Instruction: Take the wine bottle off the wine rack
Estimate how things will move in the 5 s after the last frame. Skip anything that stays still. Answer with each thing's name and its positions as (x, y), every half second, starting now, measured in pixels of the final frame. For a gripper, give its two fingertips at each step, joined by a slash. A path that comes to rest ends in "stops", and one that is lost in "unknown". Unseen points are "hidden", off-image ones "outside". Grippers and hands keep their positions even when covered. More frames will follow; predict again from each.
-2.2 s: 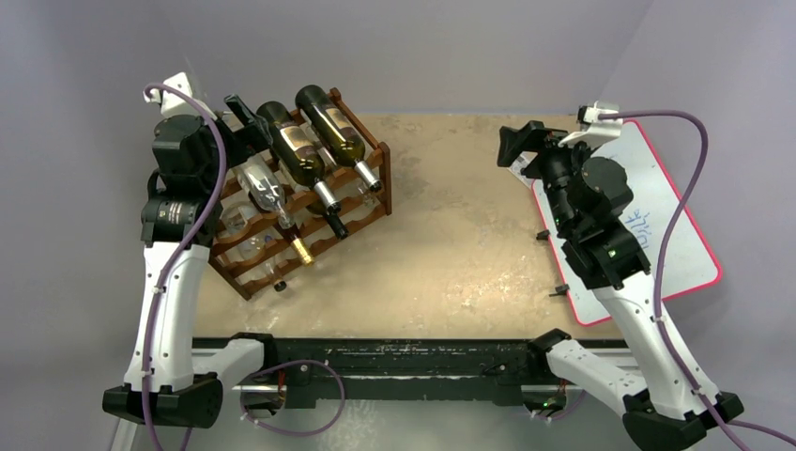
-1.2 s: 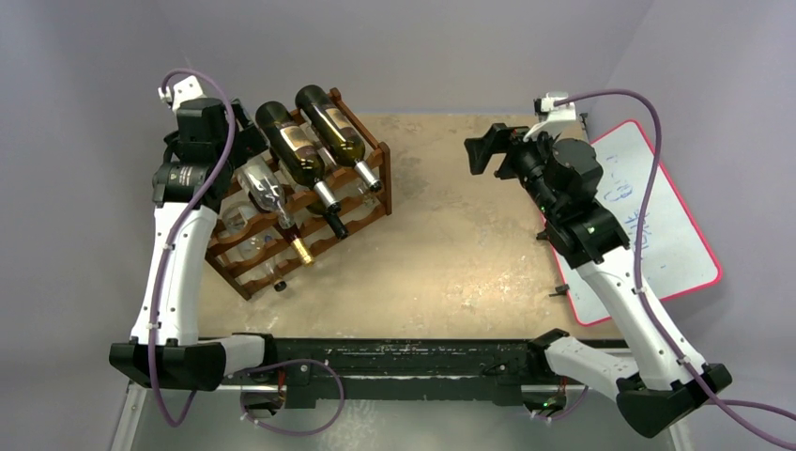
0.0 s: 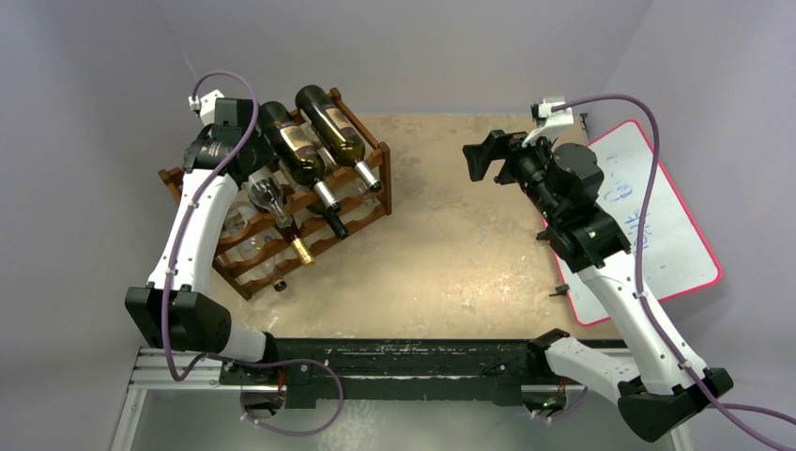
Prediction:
clear glass bottle: (256, 173) (257, 177) (258, 178) (261, 173) (296, 153) (365, 131) (422, 151) (435, 172) (438, 179) (441, 185) (444, 192)
robot's left gripper: (236, 171)/(260, 157) (233, 171)/(257, 155) (237, 172)/(260, 155) (238, 167)/(260, 149) (277, 138)/(295, 121) (377, 119)/(387, 103) (433, 146)/(443, 127) (445, 170)/(457, 152) (445, 174)/(458, 155) (447, 186)/(460, 168) (448, 190)/(461, 172)
robot's right gripper: (467, 145)/(507, 139) (465, 146)/(506, 140) (462, 148)/(502, 141) (446, 158)/(483, 143) (436, 170)/(468, 145) (446, 160)/(481, 128) (452, 194)/(468, 154) (447, 193)/(449, 160) (450, 209)/(451, 177) (434, 206)/(435, 177) (429, 207)/(430, 186)

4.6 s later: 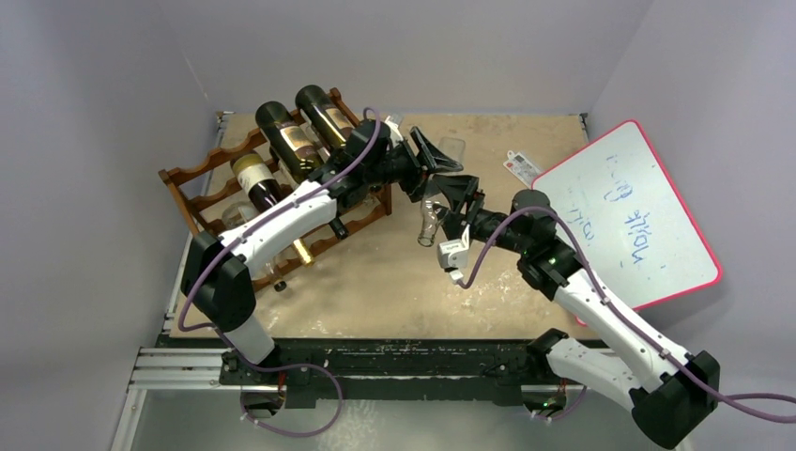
clear glass bottle: (442, 187) (446, 195) (454, 202) (469, 191) (495, 172) (505, 166) stops
robot's left gripper: (448, 187)/(461, 169) (445, 193)/(460, 173) (424, 181)/(444, 164) (363, 137)/(393, 124) (325, 162)/(355, 153) (309, 161)/(344, 156) (297, 170)/(334, 167) (293, 168)/(330, 163) (293, 167)/(329, 160) (296, 164)/(336, 156) (275, 154)/(317, 140)
robot's right gripper: (431, 207)/(432, 178) (428, 208)/(430, 187) (439, 213)/(449, 189) (453, 193)/(474, 175) (489, 165)/(513, 164) (497, 141)/(521, 142) (504, 146)/(527, 148) (502, 151)/(524, 154) (497, 143)/(533, 146) (514, 141)/(553, 148) (510, 166)/(549, 168)

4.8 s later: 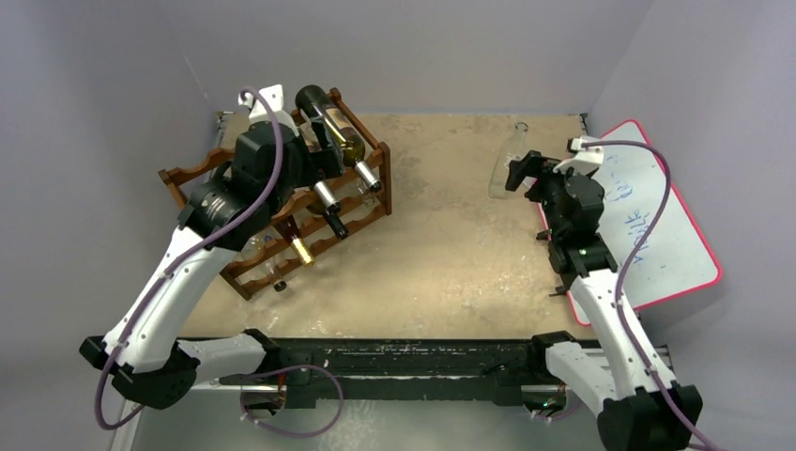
green wine bottle with silver neck: (296, 151) (296, 151) (296, 151) (297, 151) (298, 151) (298, 153) (300, 151) (302, 147) (313, 142) (355, 150) (374, 151)
robot's left gripper: (294, 159)/(338, 150) (257, 147)/(294, 126) (276, 153)/(305, 129) (285, 151)/(308, 128) (287, 152)/(307, 128) (288, 154)/(305, 132) (288, 154)/(304, 131) (293, 146)/(307, 122) (311, 137)/(318, 113) (359, 144)/(364, 121) (386, 149)/(391, 124)
robot's right gripper: (513, 161)/(552, 168) (496, 164)/(535, 159) (491, 168)/(528, 160) (491, 168)/(528, 160) (490, 170)/(527, 162) (489, 171)/(525, 163) (484, 172)/(520, 163) (475, 174)/(508, 162) (416, 199)/(441, 169) (385, 216)/(395, 175) (382, 213)/(388, 180)

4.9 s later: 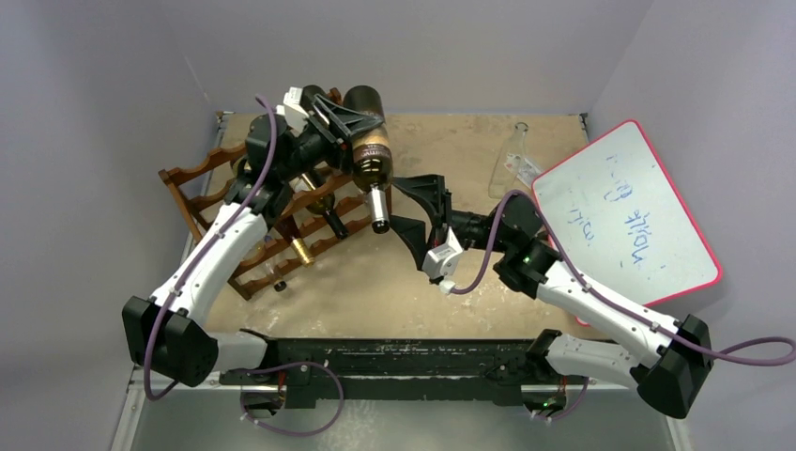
green wine bottle with silver neck: (369, 150) (394, 159) (397, 162) (409, 166) (425, 167) (451, 179) (484, 195) (506, 196) (512, 195) stops
robot's left gripper: (377, 145)/(381, 120) (401, 157)/(407, 132) (404, 159)/(410, 134) (410, 167)/(417, 141) (409, 160)/(417, 130) (388, 149)/(402, 126) (332, 122)/(357, 112) (304, 139)/(339, 135) (288, 141)/(327, 138) (296, 141)/(334, 138) (309, 141)/(344, 135)
robot's right gripper: (382, 216)/(389, 181) (382, 214)/(385, 190) (381, 210)/(382, 198) (389, 210)/(393, 198) (411, 202)/(418, 189) (431, 183)/(441, 171) (469, 175)/(480, 169) (506, 165)/(519, 163) (518, 162)/(530, 161) (521, 160)/(533, 159) (511, 157)/(546, 156)

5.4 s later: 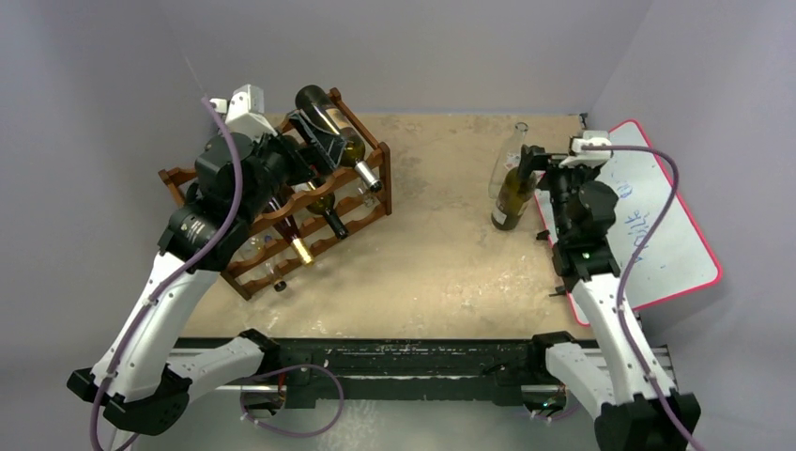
green wine bottle with brown label: (335, 132) (335, 132) (335, 132) (335, 132) (335, 132) (336, 133) (333, 132) (334, 125) (369, 130) (402, 152) (410, 167)
robot's left gripper: (307, 148)/(344, 138) (304, 145)/(338, 125) (313, 143)/(345, 122) (321, 139)/(350, 117) (323, 137)/(350, 114) (328, 138)/(349, 117) (327, 138)/(345, 116) (327, 129)/(342, 105) (372, 123)/(379, 99) (410, 160)/(418, 136) (418, 166)/(425, 142)
robot's right gripper: (526, 145)/(570, 146) (525, 161)/(565, 165) (524, 167)/(564, 172) (520, 168)/(560, 172) (518, 170)/(558, 171) (516, 170)/(555, 171) (510, 170)/(549, 169) (494, 174)/(531, 166) (439, 195)/(467, 166) (427, 212)/(443, 170) (413, 221)/(417, 188)

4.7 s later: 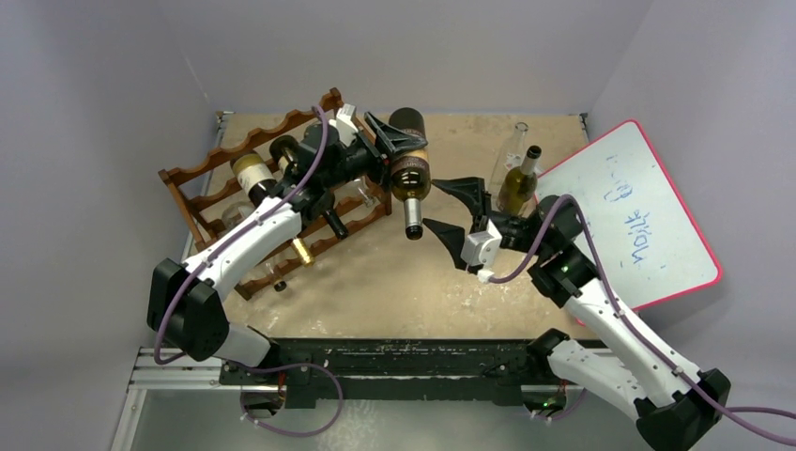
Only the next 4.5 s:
green wine bottle with brown label: (409, 164) (412, 169) (415, 175) (424, 176) (451, 194) (462, 223) (503, 224) (514, 230) (520, 226) (522, 224)
robot's left gripper: (417, 166)/(425, 142) (420, 167)/(426, 142) (420, 180)/(427, 153) (420, 182)/(429, 152) (408, 170)/(419, 147) (372, 150)/(393, 136) (359, 158)/(384, 147) (346, 161)/(373, 150) stops
robot's right gripper: (423, 219)/(431, 182) (403, 223)/(405, 195) (402, 214)/(404, 204) (412, 213)/(416, 202) (435, 200)/(442, 188) (448, 199)/(458, 191) (505, 189)/(517, 187) (524, 194)/(536, 194) (534, 189)/(545, 191) (525, 188)/(566, 192)

